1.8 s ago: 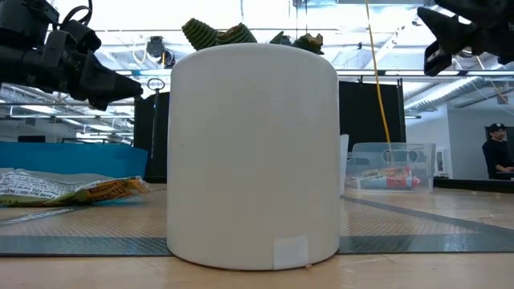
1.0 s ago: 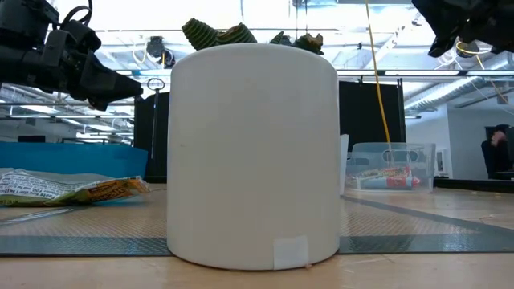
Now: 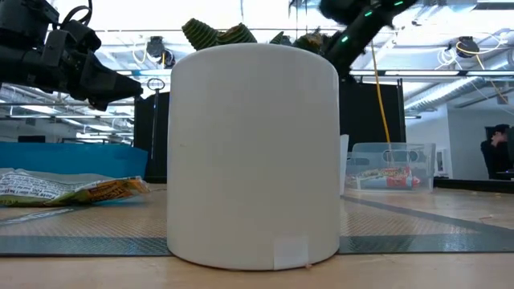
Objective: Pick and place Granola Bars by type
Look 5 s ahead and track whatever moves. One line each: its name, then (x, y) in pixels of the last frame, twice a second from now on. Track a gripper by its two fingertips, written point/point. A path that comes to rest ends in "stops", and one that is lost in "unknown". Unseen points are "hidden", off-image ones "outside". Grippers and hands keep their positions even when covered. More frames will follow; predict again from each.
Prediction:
robot's right gripper: (312, 90)/(316, 93) (312, 138)/(316, 139) (304, 158)/(313, 159) (301, 161)/(311, 163) (310, 170)/(319, 171) (307, 169)/(309, 169) (300, 147)/(300, 147) (305, 27)/(305, 27) (355, 21)/(355, 21) (330, 20)/(330, 20) outside

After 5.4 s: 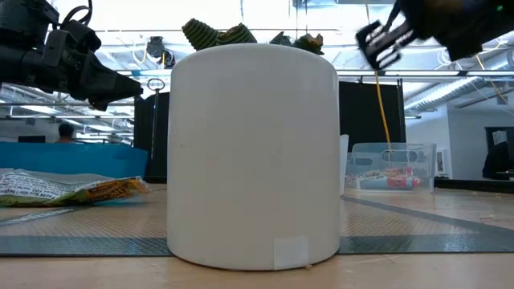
robot's right gripper: outside (326, 63)/(326, 63) (320, 71)/(320, 71) (310, 136)/(310, 136) (306, 141)/(306, 141) (302, 128)/(301, 133) (352, 34)/(347, 48) (395, 47)/(388, 60) (399, 69)/(392, 79) (400, 76)/(392, 85) (400, 76)/(392, 85)

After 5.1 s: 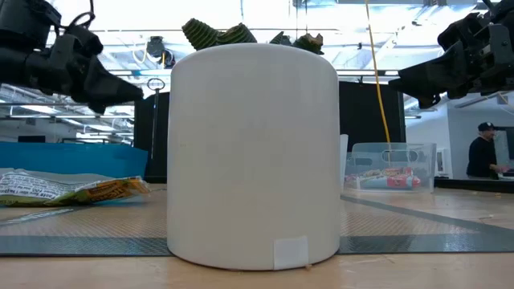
green and orange granola bar: (66, 189) (66, 189) (67, 189) (69, 189) (71, 188) (101, 147) (115, 50) hidden hidden (123, 2) (130, 22)
robot's left gripper: (143, 96)/(141, 91) (93, 107)/(89, 103) (78, 137)/(71, 135) (81, 193)/(67, 194) (74, 194)/(73, 194) (98, 167)/(98, 167) (137, 36)/(137, 36) outside outside outside (134, 17)/(134, 17)

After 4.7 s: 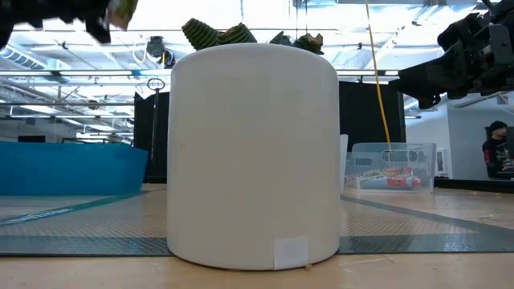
green and orange granola bar: (123, 2) (134, 36) (133, 94) hidden hidden hidden hidden hidden hidden hidden hidden
robot's left gripper: outside (140, 39)/(140, 39) (137, 96)/(137, 96) (110, 121)/(110, 121) (73, 167)/(73, 167) (73, 173)/(76, 170) (83, 100)/(86, 87) outside outside outside outside

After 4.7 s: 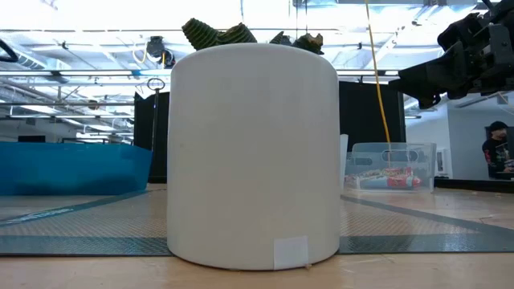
orange and white granola bar: hidden hidden hidden (2, 136) (62, 85) (111, 46) (126, 37) (98, 87) (83, 129) (95, 141) (90, 145)
robot's left gripper: outside outside outside outside (74, 81)/(74, 81) (114, 69)/(114, 69) (138, 20)/(138, 20) (108, 92)/(108, 92) (82, 134)/(82, 134) (97, 149)/(97, 149) (84, 151)/(84, 151)

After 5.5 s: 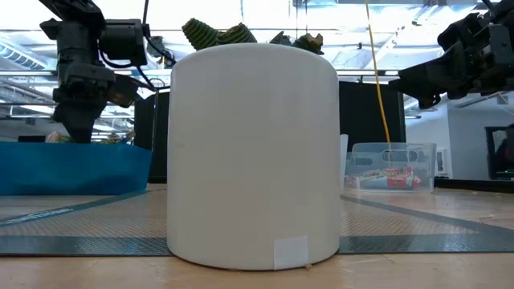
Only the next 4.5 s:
robot's left gripper: (84, 150)/(84, 150) (84, 150)/(85, 149) (97, 151)/(99, 148) (154, 88)/(152, 79) (29, 54)/(16, 28) outside outside outside outside outside

